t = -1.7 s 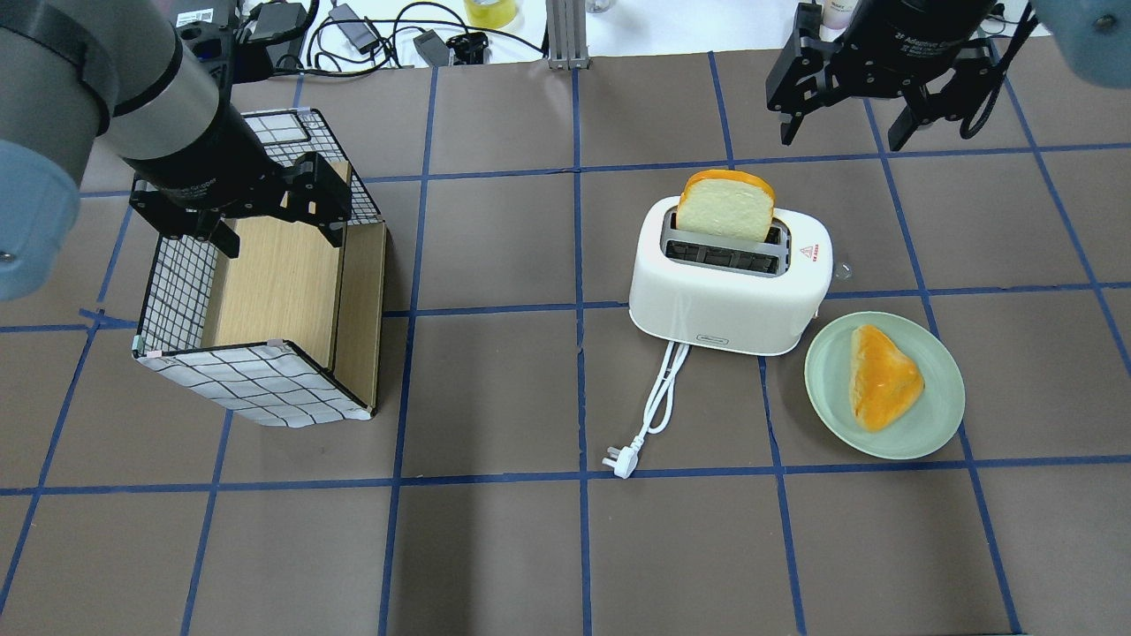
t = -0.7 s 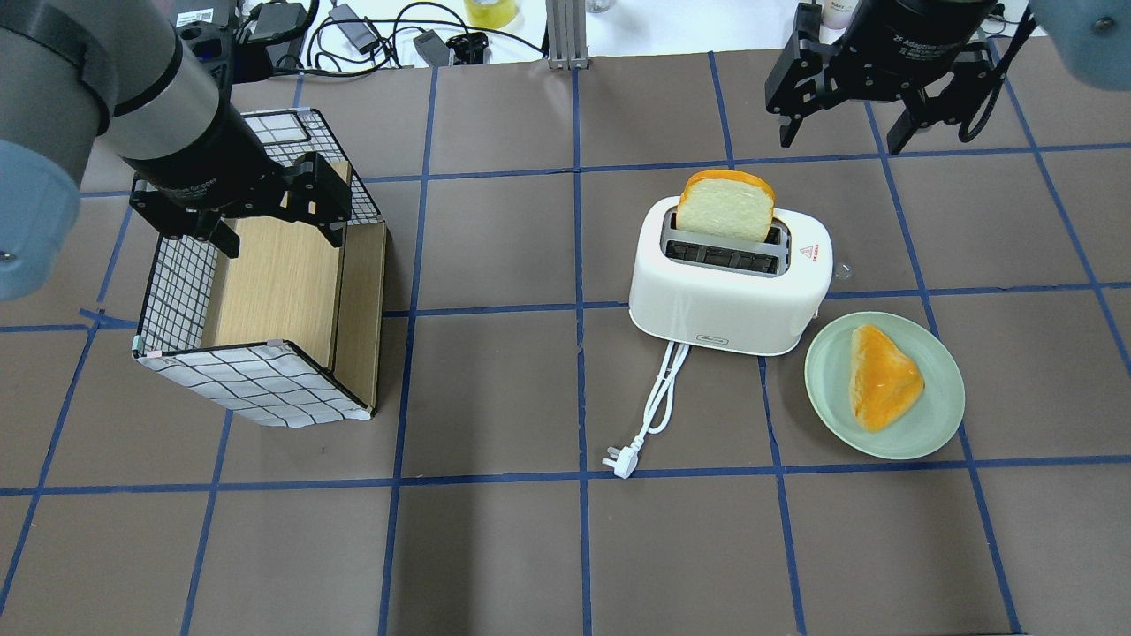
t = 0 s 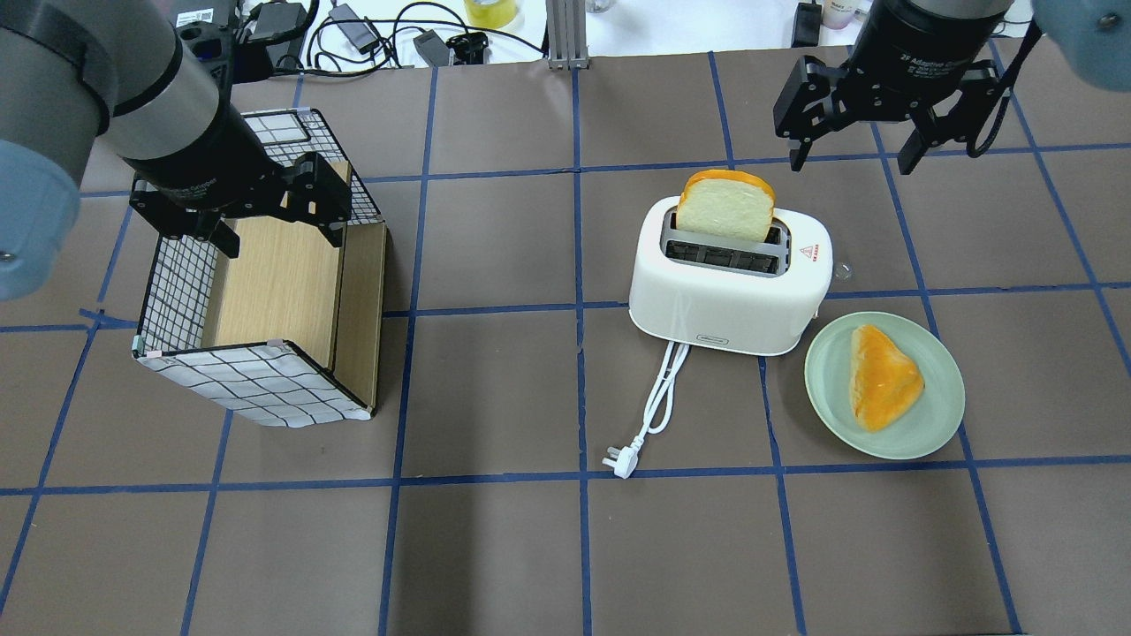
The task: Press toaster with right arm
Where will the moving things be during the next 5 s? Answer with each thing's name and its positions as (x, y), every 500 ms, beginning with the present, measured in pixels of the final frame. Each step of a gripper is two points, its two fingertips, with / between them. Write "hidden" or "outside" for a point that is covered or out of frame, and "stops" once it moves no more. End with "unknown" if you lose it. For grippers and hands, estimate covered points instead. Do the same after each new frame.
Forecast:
robot's right gripper: (799, 162)/(898, 166) (805, 163)/(905, 164) (804, 164)/(903, 165) (804, 163)/(903, 164) (801, 162)/(901, 163) (803, 160)/(903, 161) (802, 160)/(901, 162) (800, 161)/(900, 162) (821, 149)/(919, 145) (949, 152)/(1015, 153) (932, 176)/(948, 179)

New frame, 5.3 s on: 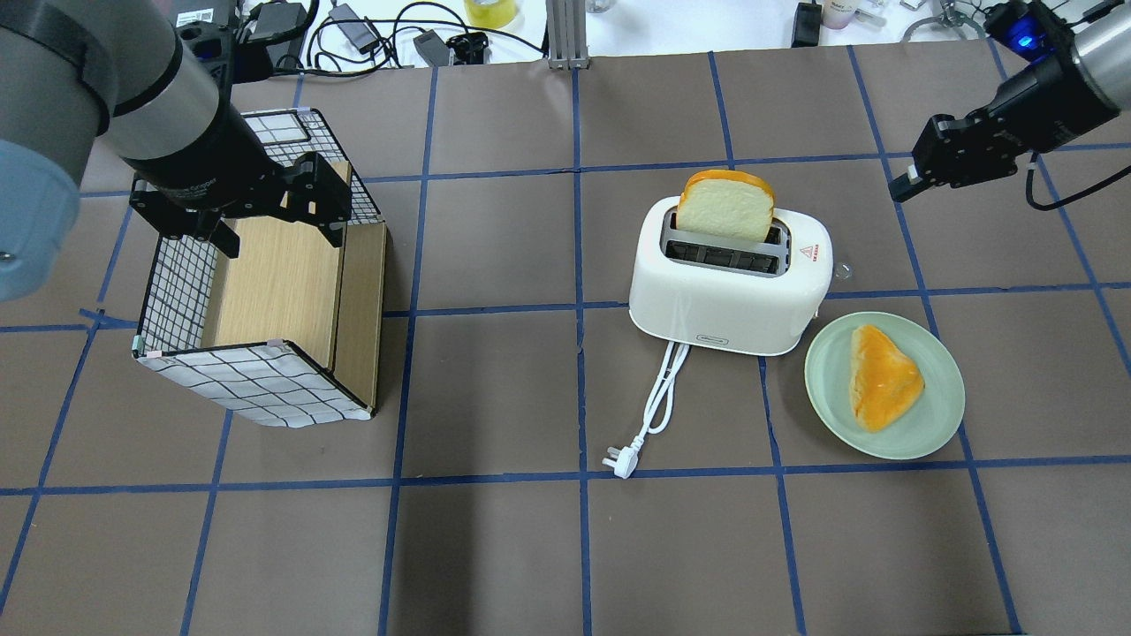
square bread slice: (725, 212) (725, 212) (725, 212) (724, 215) (723, 224) (729, 239) (732, 252) (729, 219) stops
robot's right gripper: (895, 191)/(895, 191) (857, 231)/(858, 231) (843, 258)/(843, 259) (838, 271)/(838, 271) (838, 271)/(838, 271) (840, 280)/(840, 280) (837, 292)/(838, 292) (853, 270)/(854, 270) (912, 222)/(913, 222) (975, 177)/(1021, 190) (928, 132)/(1029, 160)

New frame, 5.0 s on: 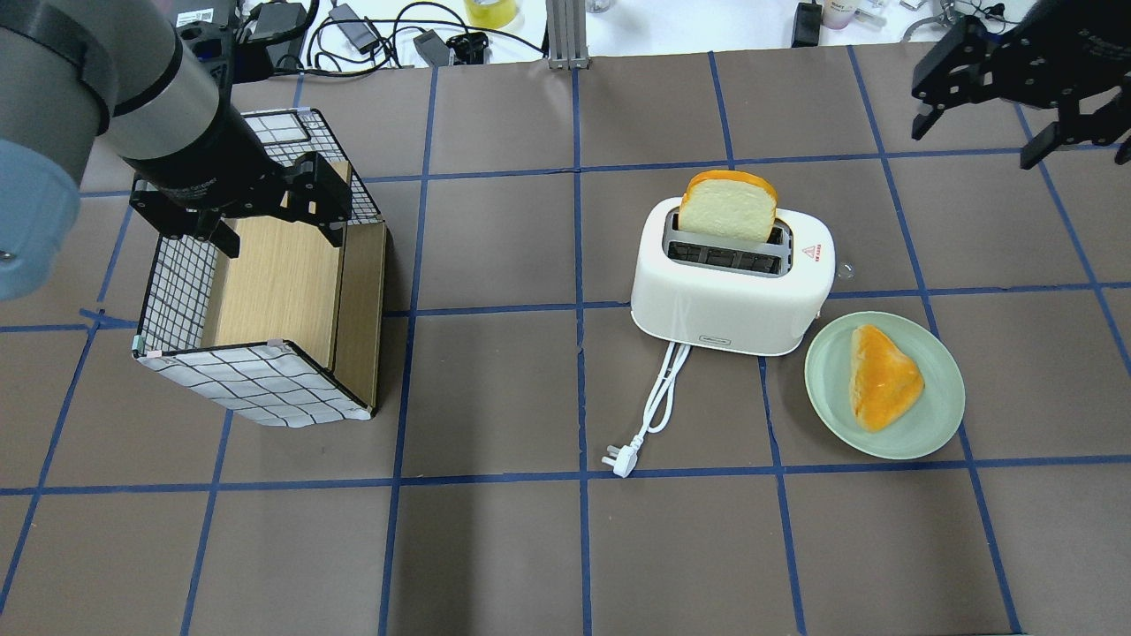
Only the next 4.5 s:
robot's right gripper: (918, 131)/(1019, 159) (825, 122)/(923, 154) (728, 138)/(823, 151) (748, 152)/(837, 150) (765, 155)/(862, 149) (766, 155)/(859, 155) (793, 152)/(888, 151) (818, 164)/(919, 162) (811, 166)/(910, 165) (797, 165)/(893, 167)

